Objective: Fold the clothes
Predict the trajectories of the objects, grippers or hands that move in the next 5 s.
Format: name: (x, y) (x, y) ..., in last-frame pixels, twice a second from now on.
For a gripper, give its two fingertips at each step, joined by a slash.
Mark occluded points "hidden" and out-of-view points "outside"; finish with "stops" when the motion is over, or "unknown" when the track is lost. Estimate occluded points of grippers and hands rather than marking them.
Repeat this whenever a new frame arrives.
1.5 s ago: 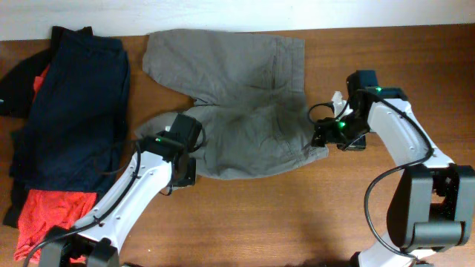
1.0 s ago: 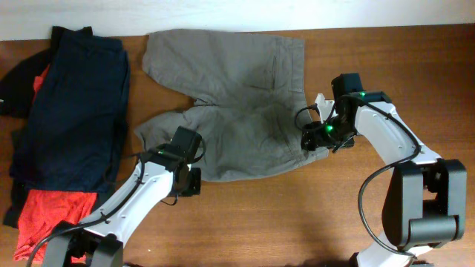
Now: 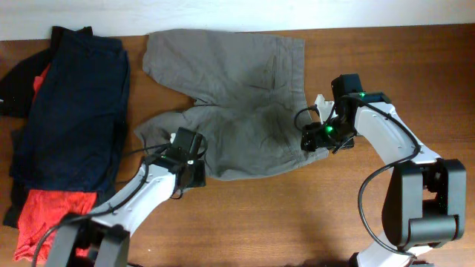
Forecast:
gray shorts: (235, 104) (237, 103) (239, 103) (251, 98) (265, 104) (273, 113) (280, 113) (286, 110) (283, 102) stops
robot's left gripper: (178, 176)/(199, 174) (184, 176)/(197, 175) (187, 179)/(188, 179) (160, 149)/(161, 149) (151, 115)/(152, 115) (169, 94)/(171, 94) (197, 54)/(199, 54) (214, 50)/(215, 50) (186, 47)/(219, 55) (181, 56)/(210, 67) (180, 79)/(205, 86)
robot's right gripper: (302, 147)/(326, 146) (304, 144)/(328, 142) (319, 159)/(319, 159) (344, 154)/(344, 154) (361, 147)/(362, 147) (371, 151)/(371, 151) (371, 116)/(371, 117) (370, 107)/(371, 107) (363, 98)/(392, 112) (328, 99)/(357, 107) (328, 101)/(357, 109)

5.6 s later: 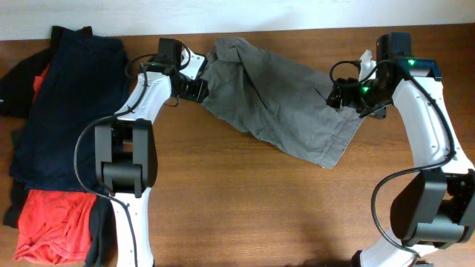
gray shorts: (282, 102) (271, 99) (247, 105) (244, 114) (243, 117) (240, 118) (238, 119) stops
robot's left gripper: (194, 87)/(209, 92) (198, 90)/(199, 91) (165, 123)/(166, 122) (173, 150)/(174, 150) (150, 149)/(173, 142) (152, 95)/(177, 92) (148, 97)/(174, 98) (154, 103)/(175, 102) (166, 99)/(166, 99) (149, 80)/(165, 78) (146, 88)/(173, 85)
robot's right gripper: (328, 103)/(357, 110) (328, 104)/(356, 112) (327, 97)/(355, 104) (310, 96)/(337, 102) (307, 98)/(334, 104) (315, 94)/(316, 94) (313, 97)/(317, 98) (313, 99)/(318, 100) (312, 99)/(317, 100) (308, 100)/(314, 101) (310, 92)/(310, 92)

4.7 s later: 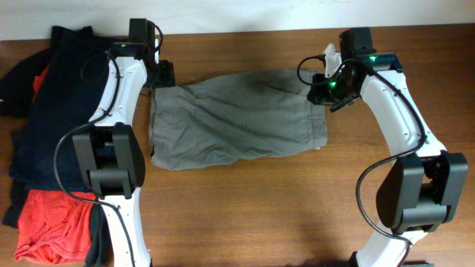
gray shorts: (236, 119) (236, 119) (236, 119) (236, 119) (236, 119) (236, 119) (228, 120) (225, 119) (234, 118) (243, 117) (253, 116)
robot's left gripper: (144, 82)/(169, 79) (147, 88)/(174, 85) (145, 102)/(174, 100) (150, 118)/(174, 113) (169, 120)/(178, 118) (170, 120)/(171, 120) (160, 124)/(161, 124) (157, 118)/(158, 118) (158, 118)/(159, 118) (173, 98)/(175, 98) (245, 93)/(247, 94)
robot's right gripper: (308, 97)/(316, 98) (306, 104)/(306, 104) (304, 111)/(305, 111) (304, 111)/(305, 111) (305, 112)/(305, 112) (303, 115)/(304, 115) (280, 101)/(287, 104) (301, 102)/(301, 102) (301, 118)/(302, 118) stops

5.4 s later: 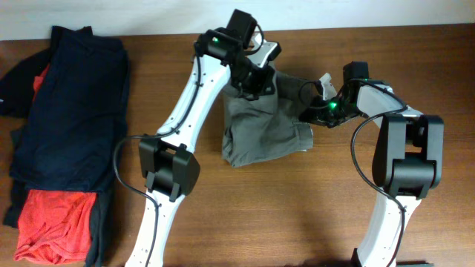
robot's left gripper: (274, 90)/(276, 90) (283, 88)/(311, 97) (253, 58)/(282, 62) (223, 58)/(252, 60) (214, 58)/(245, 62) (166, 56)/(197, 54) (167, 58)/(199, 56) stops
robot's right gripper: (301, 119)/(301, 119) (300, 120)/(301, 120) (303, 122)/(304, 123) (301, 108)/(311, 113) (299, 95)/(312, 96) (266, 89)/(284, 86) (263, 88)/(279, 88) (271, 93)/(273, 93) (296, 115)/(297, 115) (296, 133)/(323, 134) (293, 106)/(314, 107)

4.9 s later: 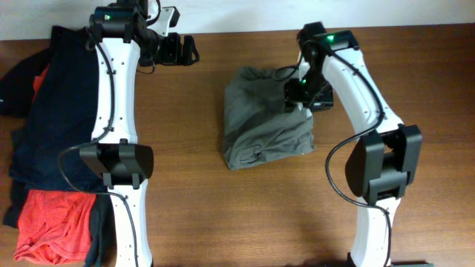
gray shorts: (267, 117) (268, 117) (268, 118) (269, 118) (269, 118) (265, 116) (306, 95) (367, 69) (378, 67) (389, 64) (392, 62)
robot's left gripper: (167, 60)/(198, 59) (167, 60)/(198, 59) (167, 59)/(199, 58) (167, 60)/(199, 59) (167, 60)/(199, 59) (168, 60)/(199, 59) (168, 59)/(199, 59) (168, 56)/(199, 56) (168, 56)/(200, 55) (171, 53)/(203, 54) (173, 50)/(205, 51)
robot's right gripper: (288, 108)/(311, 110) (305, 130)/(311, 131) (303, 139)/(309, 139) (297, 96)/(323, 97) (292, 109)/(313, 113) (294, 115)/(294, 115) (318, 89)/(318, 90) (421, 102)/(421, 103) (419, 104)/(419, 104) (405, 98)/(405, 98) (394, 93)/(398, 106)

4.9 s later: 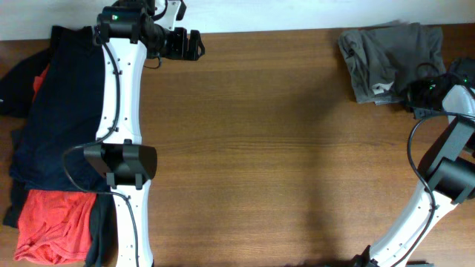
robot's left gripper: (172, 50)/(204, 51) (175, 54)/(206, 55) (175, 60)/(205, 61) stops
robot's right gripper: (397, 95)/(399, 102) (395, 74)/(410, 86) (365, 67)/(383, 69) (382, 63)/(382, 63) (373, 75)/(373, 75) (354, 90)/(354, 90) (363, 45)/(368, 46) (368, 36)/(406, 40) (367, 39)/(405, 42) (350, 24)/(401, 13) (340, 134)/(383, 126)

